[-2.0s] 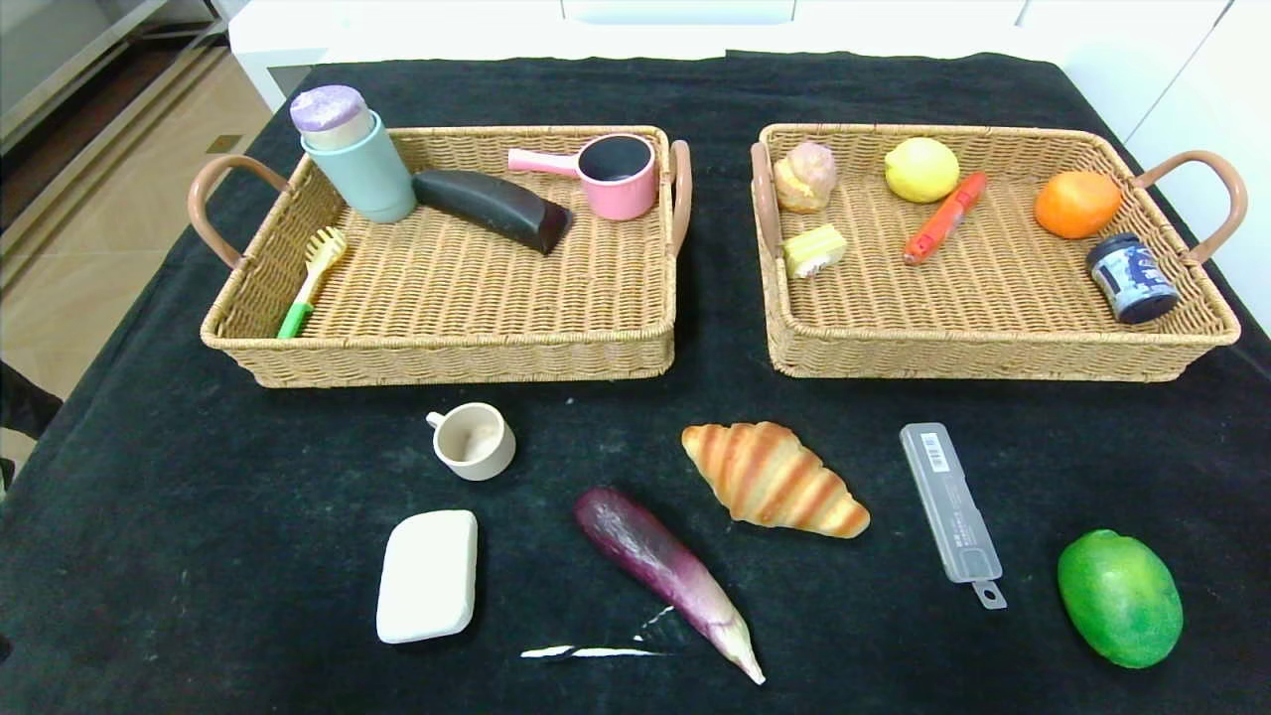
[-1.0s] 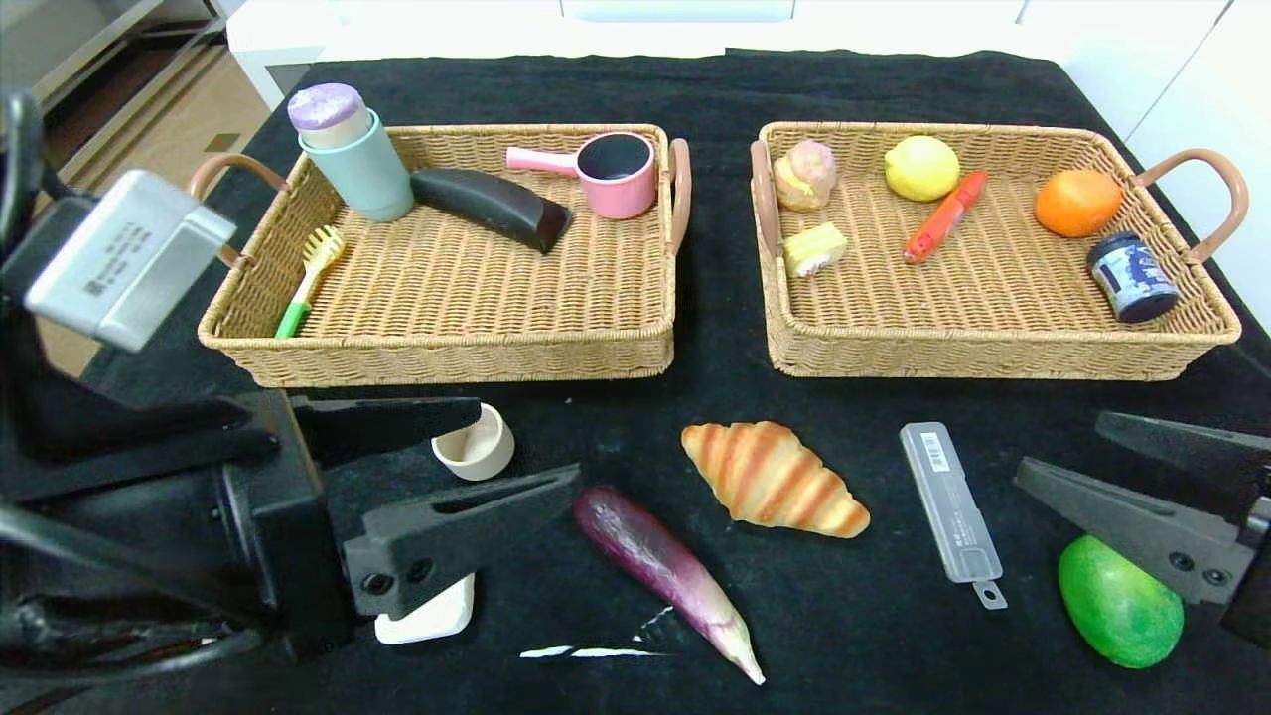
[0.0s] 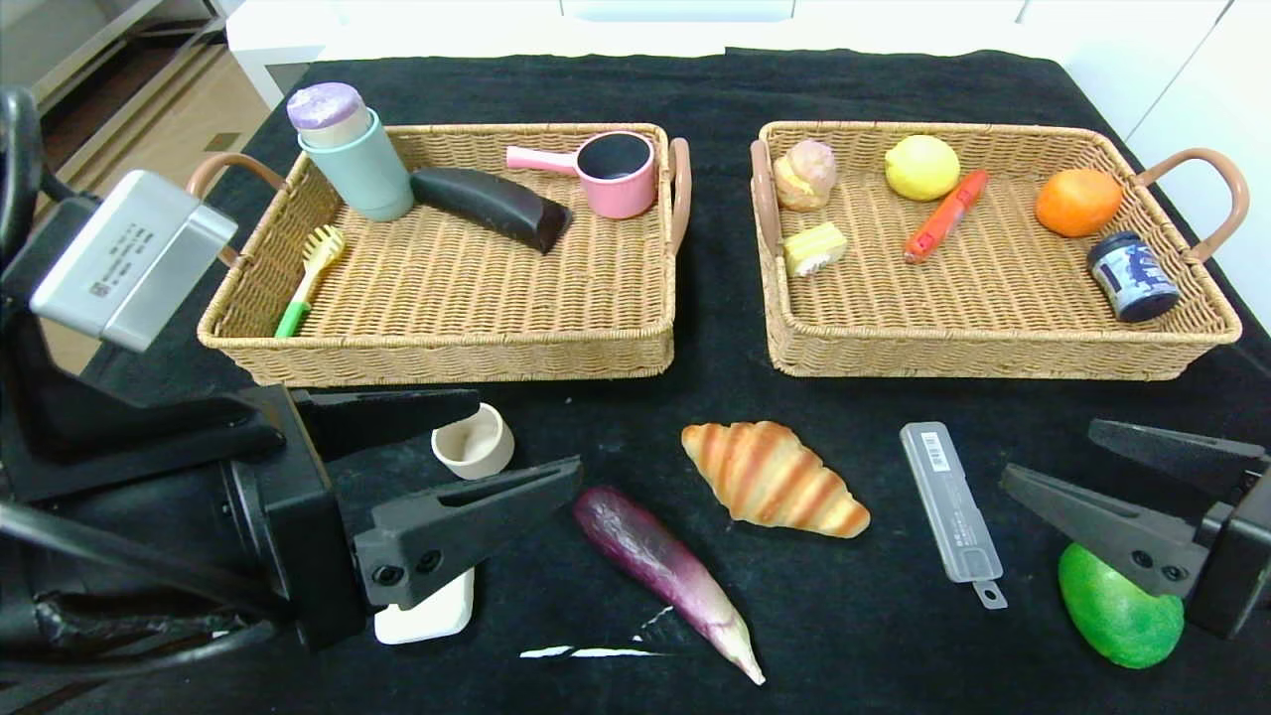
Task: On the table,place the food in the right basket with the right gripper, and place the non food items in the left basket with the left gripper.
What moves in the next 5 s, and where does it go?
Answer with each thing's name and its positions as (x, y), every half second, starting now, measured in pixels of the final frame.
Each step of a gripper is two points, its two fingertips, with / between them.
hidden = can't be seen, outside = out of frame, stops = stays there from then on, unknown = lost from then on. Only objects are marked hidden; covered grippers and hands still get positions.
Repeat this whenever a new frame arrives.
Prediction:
green mango: (1120, 598) (1120, 598) (1120, 598) (1120, 598) (1120, 598) (1120, 598) (1120, 598) (1116, 598) (1114, 604) (1138, 539) (1118, 412)
robot's left gripper: (473, 403)/(566, 476) (465, 399)/(558, 472) (465, 403)/(557, 477) (465, 406)/(557, 481) (465, 411)/(557, 487) (466, 417)/(558, 494) (466, 418)/(558, 495) stops
robot's right gripper: (1019, 472)/(1104, 430) (1078, 468)/(1193, 448) (1133, 534)/(1268, 535) (1089, 571)/(1224, 577) (1049, 589)/(1177, 596) (1048, 592)/(1151, 598) (1057, 598)/(1138, 603) (1054, 601)/(1134, 606) (1059, 597)/(1139, 601) (1077, 530)/(1159, 537) (1050, 423)/(1130, 429)

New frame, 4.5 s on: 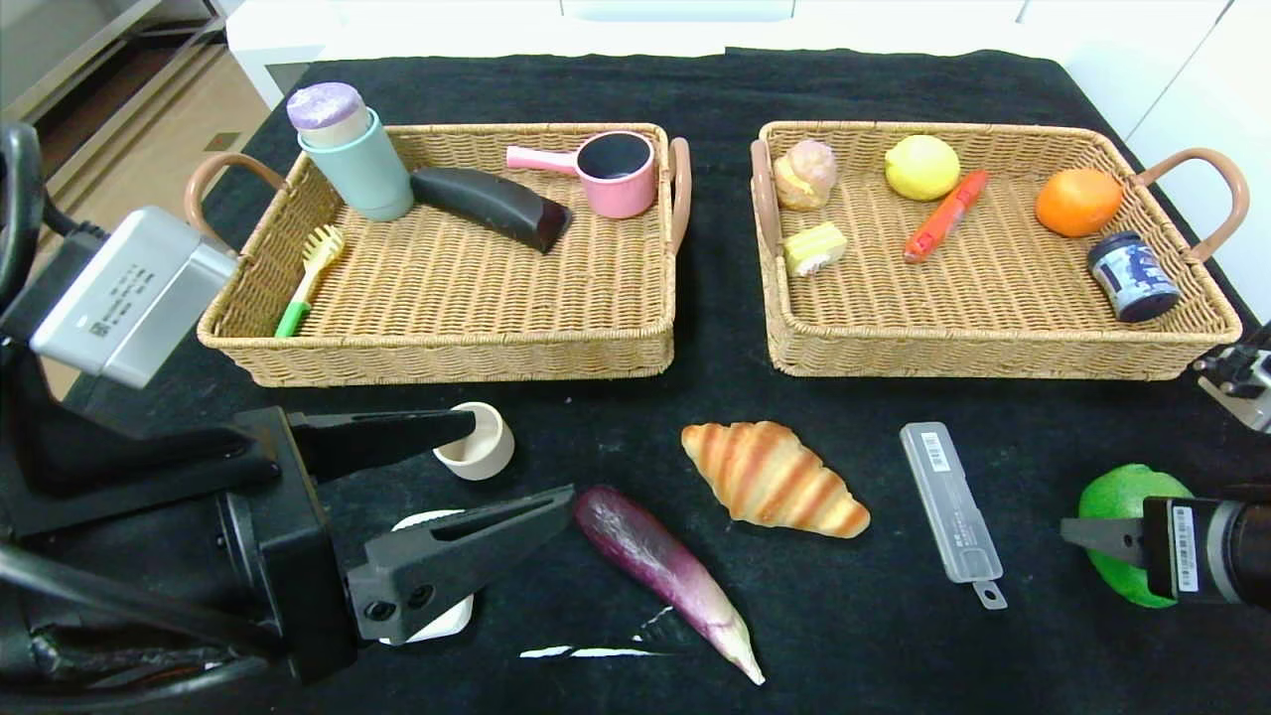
green mango: (1140, 534) (1117, 403) (1091, 285) (1053, 249) (1034, 232) (1010, 241) (999, 266) stops
robot's left gripper: (470, 424)/(561, 505) (468, 423)/(559, 505) (470, 430)/(561, 513) (473, 433)/(564, 517) (472, 431)/(563, 516) (473, 432)/(564, 519) (472, 432)/(563, 519) (467, 427)/(558, 515) (436, 417)/(524, 511) (384, 394)/(466, 484) (334, 386)/(413, 463)
robot's right gripper: (1077, 524)/(1158, 531) (1048, 414)/(1127, 420) (1031, 281)/(1107, 288) (1000, 247)/(1070, 255) (991, 230)/(1056, 239) (977, 231)/(1060, 241) (978, 227)/(1077, 232) (926, 278)/(1028, 256) (843, 403)/(937, 335) (797, 524)/(872, 408) (761, 530)/(834, 421)

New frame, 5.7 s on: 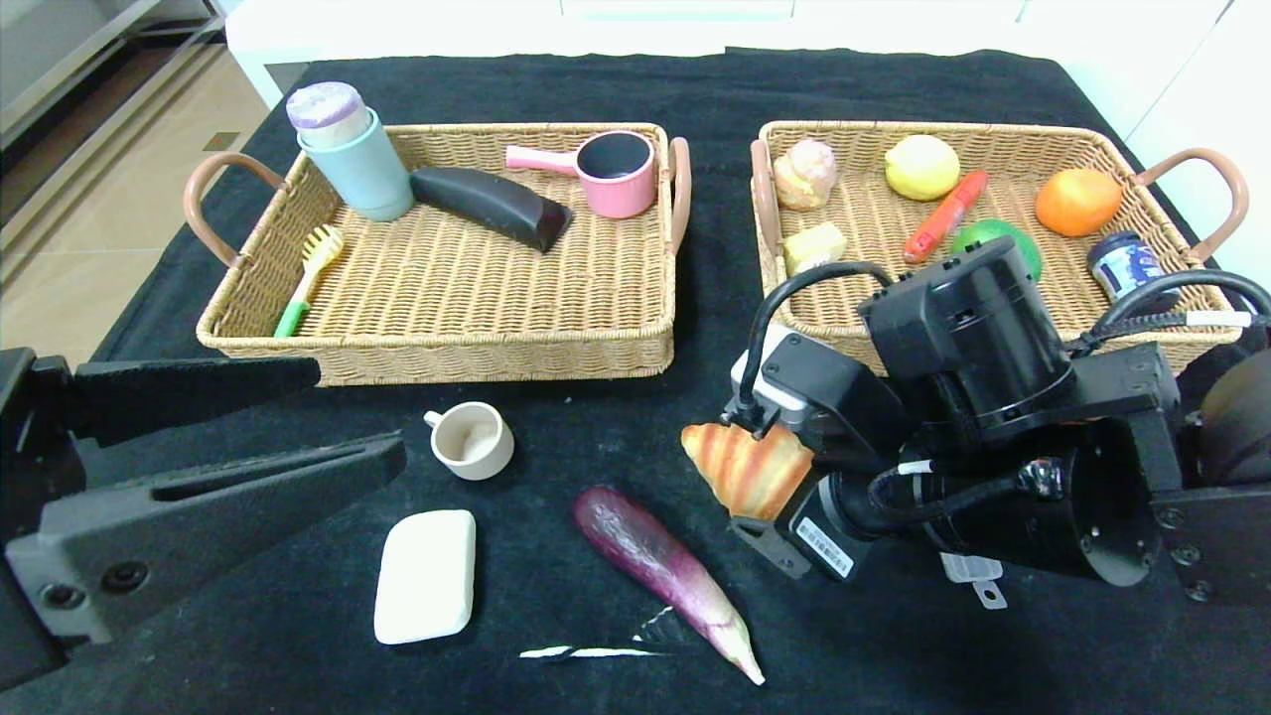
croissant: (773, 479) (773, 479) (772, 479) (768, 479) (767, 483) (773, 461) (816, 365) (875, 245) (891, 218) (906, 192) (908, 187)
robot's left gripper: (313, 375)/(385, 457) (322, 383)/(395, 466) (324, 385)/(398, 468) (332, 390)/(407, 474) (336, 391)/(412, 475) (344, 393)/(421, 475) (351, 398)/(431, 479) (357, 400)/(438, 480) (359, 402)/(440, 482) stops
robot's right gripper: (743, 522)/(815, 426) (735, 515)/(807, 425) (748, 502)/(793, 446) (758, 505)/(790, 464) (758, 504)/(790, 462) (764, 480)/(799, 437) (815, 398)/(857, 359) (874, 244)/(927, 219) (884, 191)/(936, 175) (887, 187)/(937, 175) (880, 196)/(936, 182)

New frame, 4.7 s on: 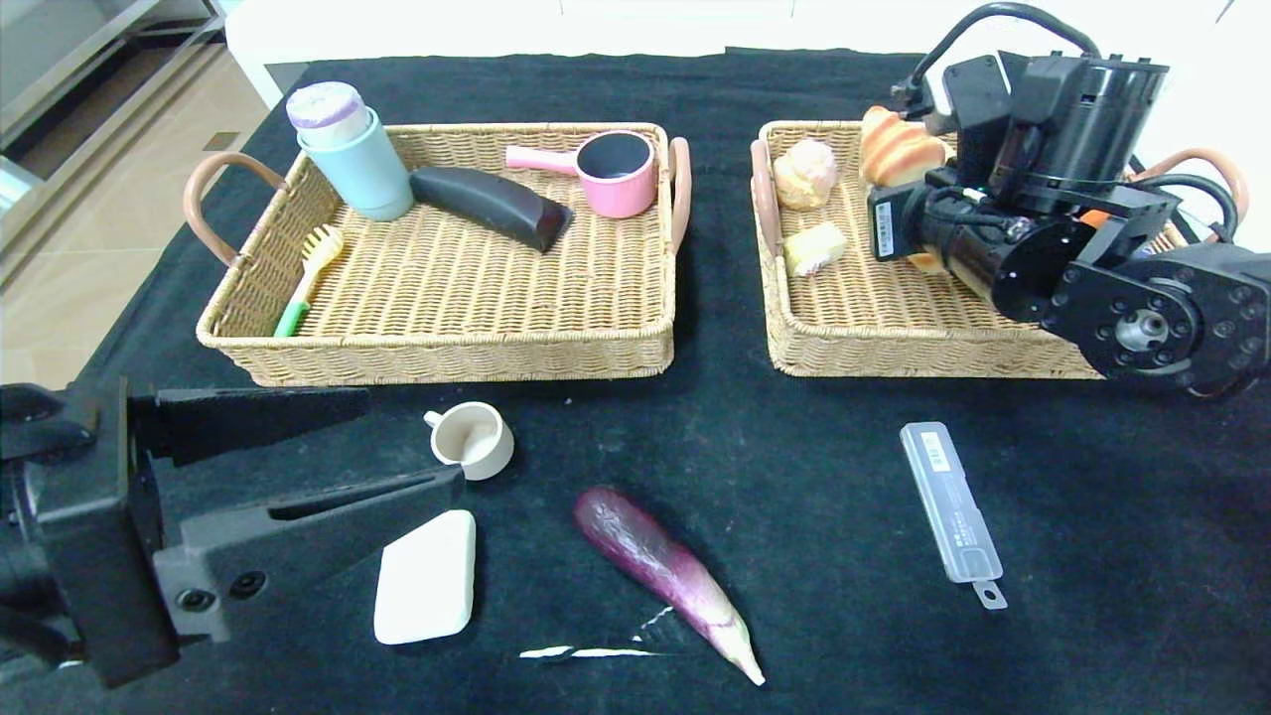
croissant: (910, 185) (907, 189) (898, 198) (872, 246) stops
robot's right gripper: (885, 192)/(934, 179) (869, 198)/(945, 179) (856, 204)/(952, 179) (855, 212)/(959, 183) (880, 284)/(987, 241) (937, 365)/(1063, 349) (930, 452)/(1051, 443) (905, 495)/(1022, 485) (897, 508)/(1012, 499) (901, 513)/(996, 505) (925, 516)/(968, 512)

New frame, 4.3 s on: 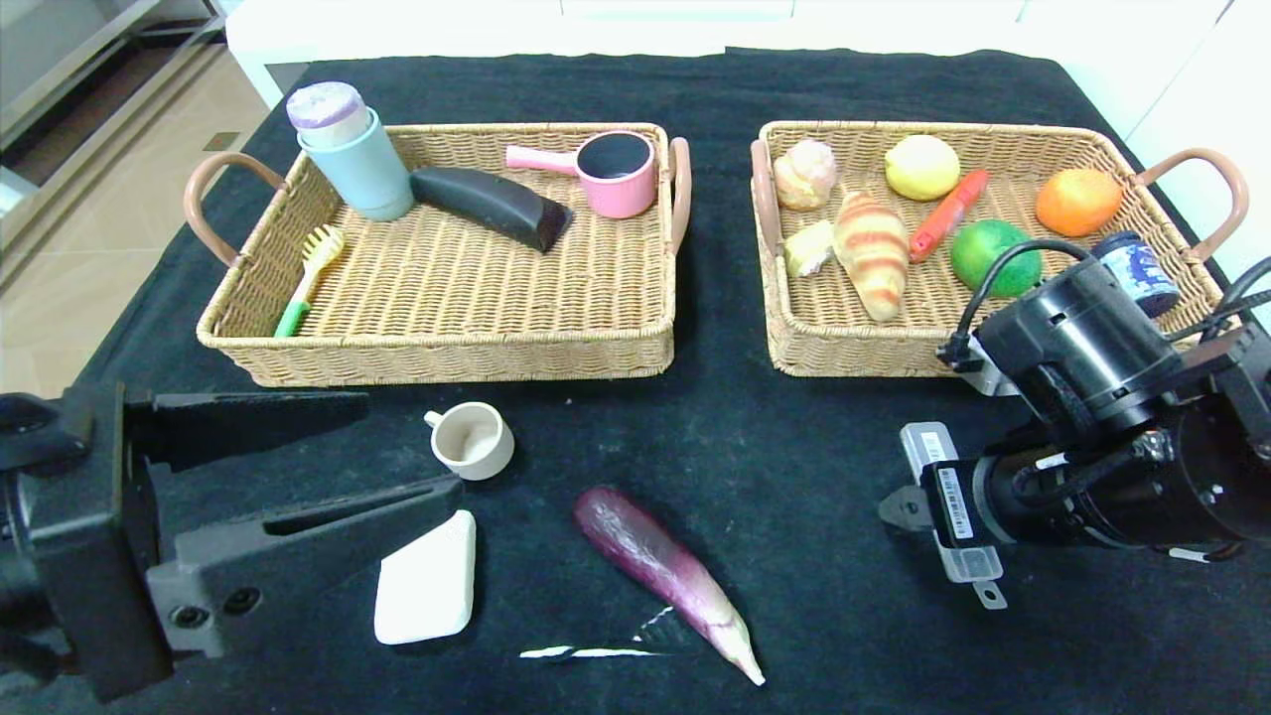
translucent plastic case: (951, 510) (951, 511) (950, 512) (949, 511) (919, 479) (817, 433) (740, 407) (723, 408) (711, 412) stops
robot's left gripper: (363, 409)/(444, 495) (365, 412)/(447, 498) (367, 415)/(449, 502) (379, 424)/(461, 517) (380, 424)/(463, 517) (376, 421)/(458, 514) (378, 423)/(460, 517) (377, 421)/(458, 517) (374, 420)/(455, 516) (369, 417)/(449, 514) (332, 392)/(412, 480)
robot's right gripper: (893, 511)/(1007, 501) (919, 515)/(976, 510) (926, 521)/(968, 517) (933, 511)/(976, 507) (905, 492)/(948, 483) (782, 432)/(825, 423) (706, 405)/(747, 399) (696, 402)/(735, 396) (681, 405)/(748, 396) (678, 425)/(772, 399) (640, 494)/(748, 433)

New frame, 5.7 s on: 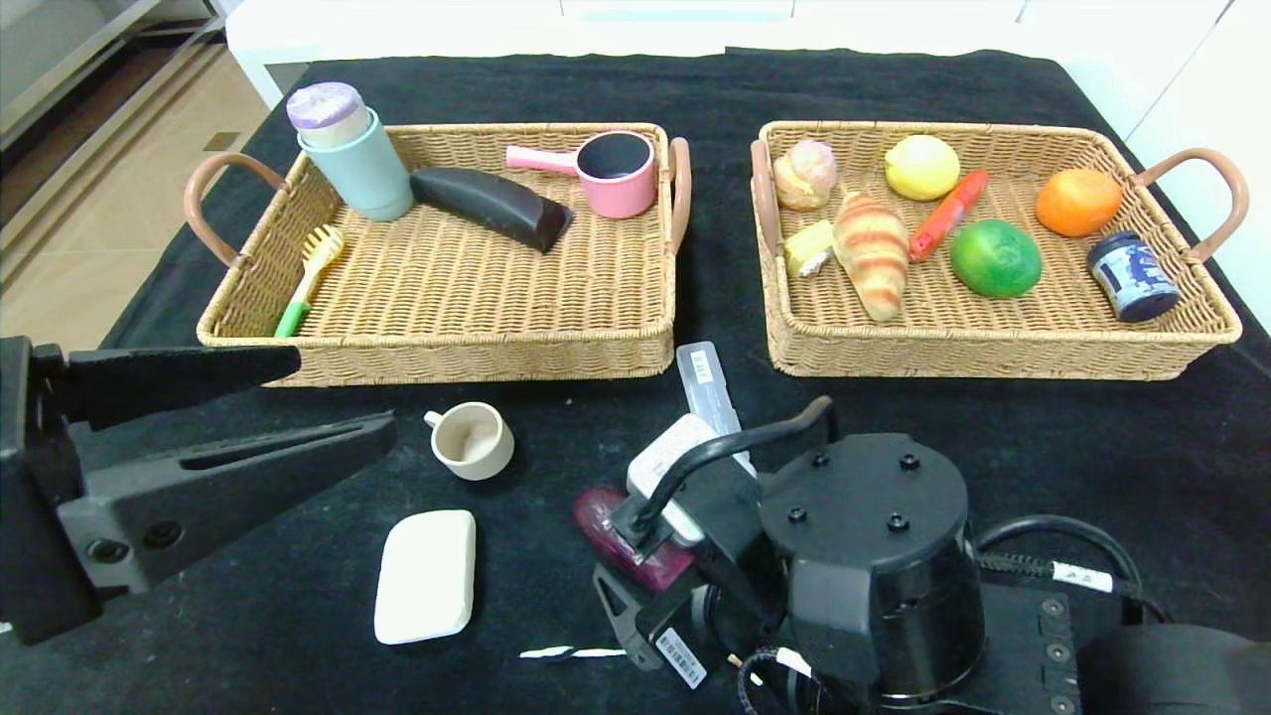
purple eggplant: (667, 572) (667, 572) (667, 572) (671, 566) (671, 568) (682, 555) (739, 485) (822, 378) (897, 270) (931, 214) (938, 194)
robot's left gripper: (295, 362)/(377, 434) (289, 362)/(370, 437) (292, 364)/(374, 440) (297, 368)/(379, 443) (302, 369)/(385, 444) (293, 362)/(375, 436) (303, 371)/(386, 446) (306, 373)/(390, 447) (313, 376)/(398, 450) (321, 381)/(407, 455) (323, 381)/(409, 455)
robot's right gripper: (607, 574)/(709, 480) (597, 573)/(695, 479) (601, 580)/(695, 489) (628, 562)/(672, 518) (630, 565)/(671, 524) (634, 551)/(677, 510) (692, 477)/(741, 442) (795, 368)/(847, 345) (873, 251)/(928, 235) (915, 182)/(969, 170) (915, 182)/(967, 171)

